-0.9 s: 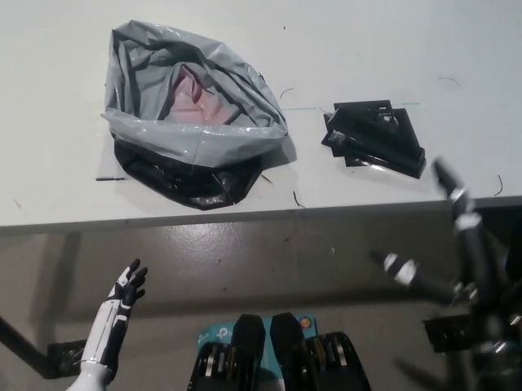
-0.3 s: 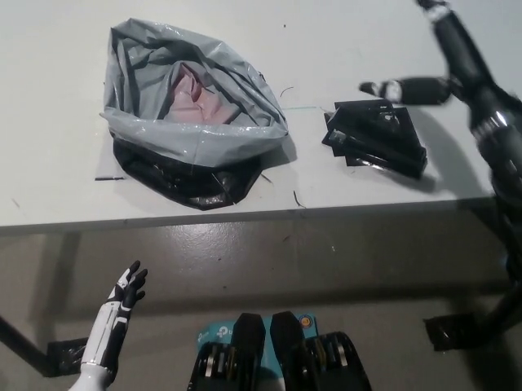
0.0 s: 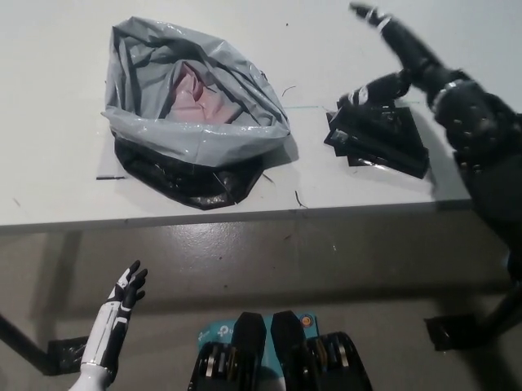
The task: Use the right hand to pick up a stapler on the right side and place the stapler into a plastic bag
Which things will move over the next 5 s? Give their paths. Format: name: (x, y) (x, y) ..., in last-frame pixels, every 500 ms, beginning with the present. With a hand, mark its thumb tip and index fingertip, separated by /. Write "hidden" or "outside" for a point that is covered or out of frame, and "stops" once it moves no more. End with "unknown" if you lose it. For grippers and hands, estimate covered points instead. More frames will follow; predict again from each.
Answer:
black stapler: (375, 142) (375, 142) (375, 142) (376, 143) (378, 143) (385, 132) (369, 99) (316, 27) (264, 9) (203, 51) (181, 112)
left hand: (132, 288)/(139, 261) (130, 283)/(138, 257) (130, 283)/(138, 255) (130, 280)/(139, 251) (130, 279)/(139, 250) (131, 279)/(140, 250) (132, 279)/(141, 250) (133, 279)/(142, 251) (136, 276)/(145, 248) (147, 281)/(156, 246) (159, 282)/(169, 243)
right hand: (338, 103)/(351, 6) (342, 161)/(336, 91) (347, 169)/(348, 107) (347, 153)/(368, 112) (352, 134)/(376, 108) (367, 103)/(383, 95) (361, 59)/(373, 65) (316, 9)/(328, 11) (252, 0)/(269, 0) (191, 20)/(207, 15) (175, 58)/(198, 16)

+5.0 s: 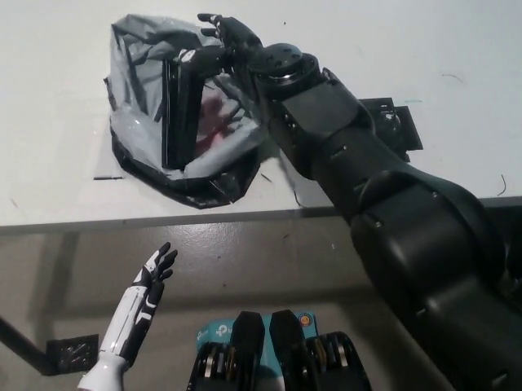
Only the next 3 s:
black stapler: (181, 112) (203, 120) stops
left hand: (159, 282)/(169, 243) (162, 283)/(170, 243) (165, 278)/(172, 239) (166, 277)/(172, 243) (168, 261)/(173, 229) (171, 231)/(174, 198) (168, 242)/(172, 204)
right hand: (175, 58)/(198, 16) (184, 61)/(205, 9) outside (271, 92)/(304, 28) (331, 248)/(370, 166) (360, 271)/(401, 191) (368, 281)/(407, 203)

